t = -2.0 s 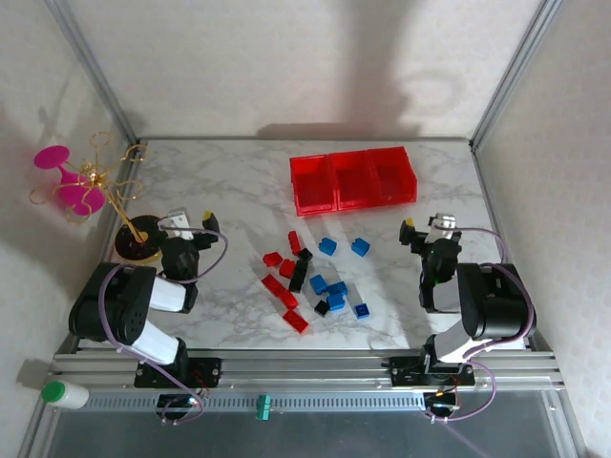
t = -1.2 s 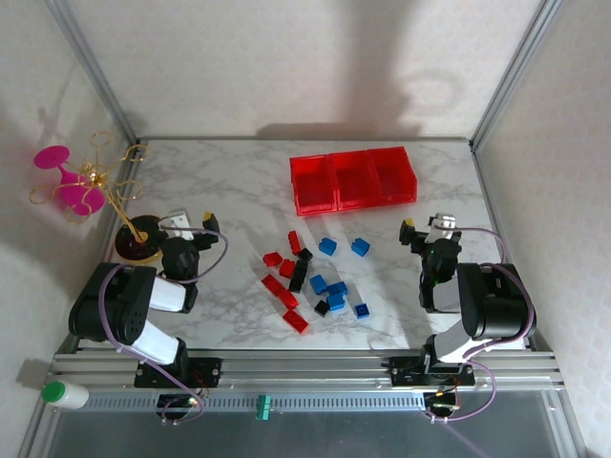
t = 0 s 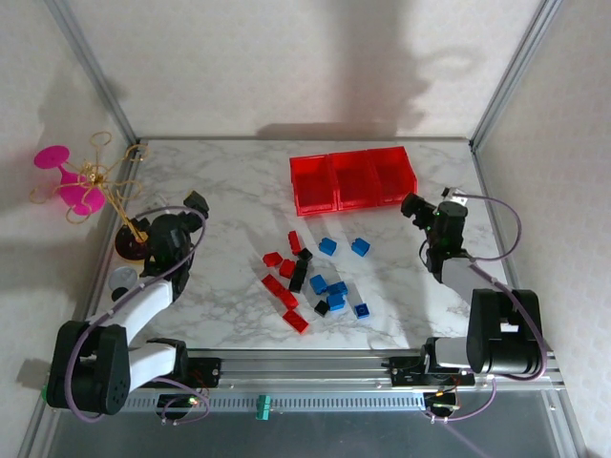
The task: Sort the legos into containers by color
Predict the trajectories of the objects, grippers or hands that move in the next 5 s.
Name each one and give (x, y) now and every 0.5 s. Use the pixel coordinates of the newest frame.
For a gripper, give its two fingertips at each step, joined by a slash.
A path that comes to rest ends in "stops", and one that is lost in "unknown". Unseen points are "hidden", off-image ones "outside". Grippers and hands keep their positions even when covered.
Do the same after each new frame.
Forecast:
red three-compartment bin: (353, 180) (353, 180) (353, 180) (353, 180) (353, 180) (353, 180) (353, 180) (351, 181) (340, 182) stops
robot's left gripper: (164, 214)/(191, 194) (241, 214)/(272, 204) (280, 238)/(307, 237) (287, 240)/(303, 239) (292, 238)/(298, 238) (300, 209)/(307, 208) (304, 180)/(311, 179) (305, 183)/(311, 182) (290, 183)/(301, 182) (290, 181)/(302, 179) (262, 221)/(281, 218)
robot's right gripper: (412, 196)/(439, 210) (361, 210)/(389, 217) (347, 226)/(377, 231) (345, 229)/(375, 234) (344, 229)/(373, 234) (348, 221)/(376, 229) (351, 216)/(379, 225) (352, 214)/(380, 223) (351, 214)/(379, 223) (342, 217)/(370, 223) (324, 233)/(352, 235)

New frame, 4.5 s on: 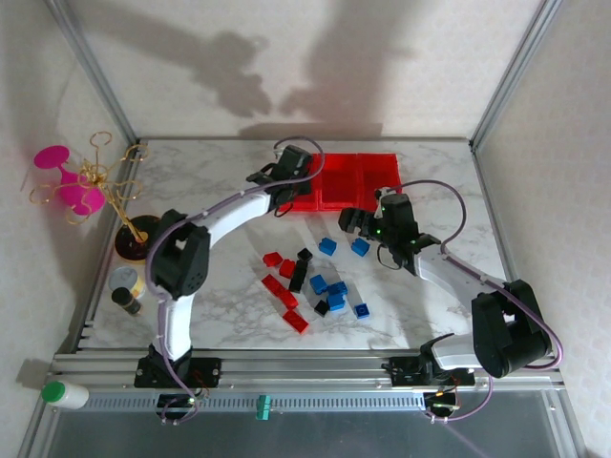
robot's left gripper: (292, 180)/(303, 179) (264, 218)/(282, 215) (258, 249)/(279, 244) (257, 260)/(276, 255) (263, 259)/(277, 255) (264, 257)/(275, 254) (265, 251)/(274, 248) (271, 213)/(278, 210) (287, 175)/(294, 173) (294, 161)/(307, 159) (288, 178)/(302, 177)
robot's right gripper: (344, 216)/(371, 222) (325, 232)/(353, 233) (318, 242)/(346, 242) (319, 242)/(347, 242) (319, 243)/(347, 244) (320, 243)/(348, 243) (320, 240)/(348, 241) (327, 224)/(354, 229) (337, 209)/(364, 216) (338, 209)/(365, 215) (333, 217)/(361, 221)

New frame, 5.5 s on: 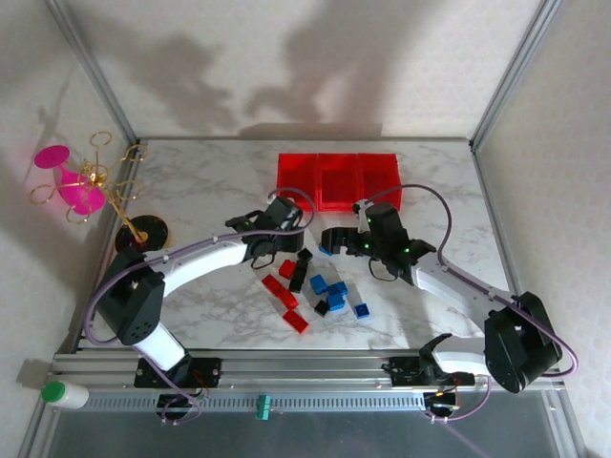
small red lego brick: (286, 268) (286, 268) hidden hidden (288, 273) hidden hidden hidden hidden (292, 184) (292, 184)
robot's left gripper: (278, 234)/(296, 236) (277, 255)/(295, 258) (278, 262)/(296, 266) (283, 262)/(299, 265) (285, 264)/(297, 266) (280, 256)/(290, 258) (286, 192)/(296, 191) (291, 172)/(301, 171) (291, 166)/(304, 164) (273, 181)/(288, 178) (259, 235)/(277, 232)
robot's right gripper: (325, 238)/(353, 238) (327, 244)/(355, 245) (329, 243)/(357, 244) (330, 242)/(358, 243) (330, 242)/(358, 243) (329, 241)/(357, 243) (334, 226)/(361, 231) (339, 216)/(366, 222) (339, 215)/(366, 221) (336, 219)/(364, 223) (323, 238)/(350, 236)

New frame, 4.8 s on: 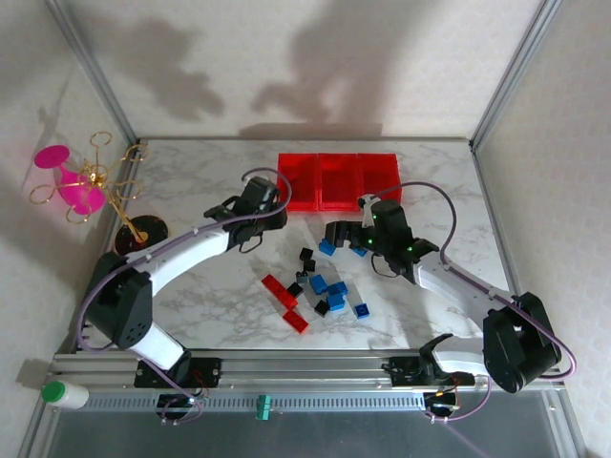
long red lego brick: (273, 284) hidden hidden hidden (272, 287) hidden hidden hidden hidden hidden (305, 179)
robot's left gripper: (264, 214)/(280, 212) (256, 255)/(276, 252) (254, 274)/(276, 269) (261, 286)/(281, 281) (262, 284)/(274, 282) (267, 271)/(277, 268) (269, 204)/(278, 201) (289, 177)/(298, 175) (293, 169)/(304, 167) (287, 168)/(303, 166) (266, 200)/(283, 197)
robot's right gripper: (329, 229)/(356, 230) (320, 251)/(348, 248) (320, 256)/(348, 252) (320, 255)/(349, 251) (321, 255)/(349, 251) (321, 253)/(349, 251) (330, 239)/(358, 241) (333, 224)/(360, 228) (334, 221)/(361, 225) (333, 221)/(361, 223) (327, 232)/(355, 232)

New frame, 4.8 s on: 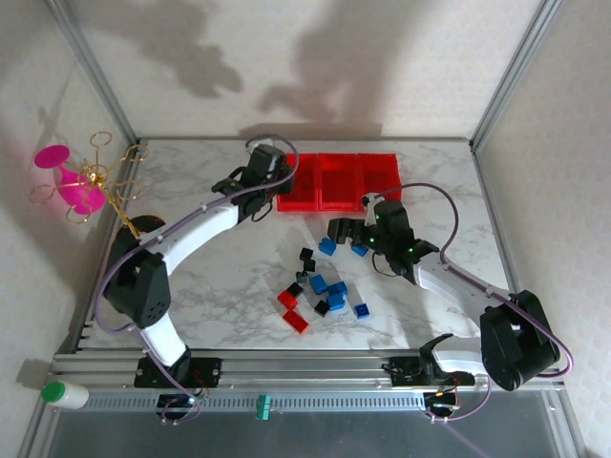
small red lego brick: (287, 300) (287, 300) (287, 300) (287, 300) hidden hidden hidden hidden hidden hidden (300, 179)
robot's left gripper: (270, 177)/(286, 173) (266, 235)/(285, 233) (269, 265)/(291, 263) (277, 285)/(301, 287) (276, 298)/(303, 302) (276, 297)/(296, 300) (274, 294)/(293, 296) (259, 242)/(278, 240) (273, 179)/(289, 174) (287, 171)/(306, 166) (286, 168)/(307, 162)
robot's right gripper: (331, 226)/(359, 227) (318, 243)/(346, 241) (319, 259)/(347, 258) (322, 260)/(350, 258) (323, 259)/(351, 258) (324, 259)/(352, 258) (325, 257)/(353, 257) (331, 240)/(358, 243) (340, 224)/(367, 231) stops

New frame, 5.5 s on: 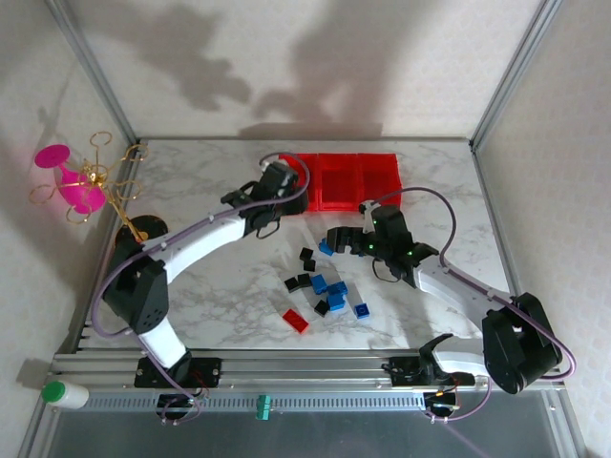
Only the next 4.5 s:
robot's left gripper: (277, 199)/(300, 196) (267, 250)/(292, 251) (277, 291)/(303, 298) (281, 322)/(309, 329) (292, 317)/(319, 322) (294, 312)/(314, 316) (294, 314)/(305, 316) (288, 263)/(299, 263) (275, 187)/(284, 184) (290, 169)/(299, 167)
robot's right gripper: (330, 236)/(357, 236) (324, 255)/(352, 253) (325, 268)/(353, 266) (330, 266)/(358, 266) (336, 263)/(364, 264) (340, 262)/(367, 264) (339, 264)/(366, 266) (336, 252)/(363, 254) (332, 239)/(358, 241) (331, 235)/(358, 238)

